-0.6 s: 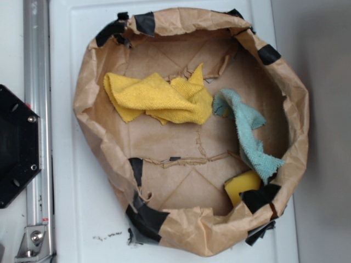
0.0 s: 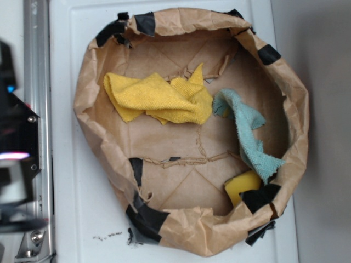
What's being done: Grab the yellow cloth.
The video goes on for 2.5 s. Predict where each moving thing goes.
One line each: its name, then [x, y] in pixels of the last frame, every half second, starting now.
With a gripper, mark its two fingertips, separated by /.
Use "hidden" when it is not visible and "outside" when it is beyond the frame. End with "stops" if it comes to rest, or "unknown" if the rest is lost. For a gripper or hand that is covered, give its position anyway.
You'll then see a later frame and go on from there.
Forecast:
black robot gripper: outside [99, 93]/[157, 91] [124, 95]/[167, 93] [145, 97]/[172, 95] [149, 92]/[159, 91] [140, 87]/[152, 85]

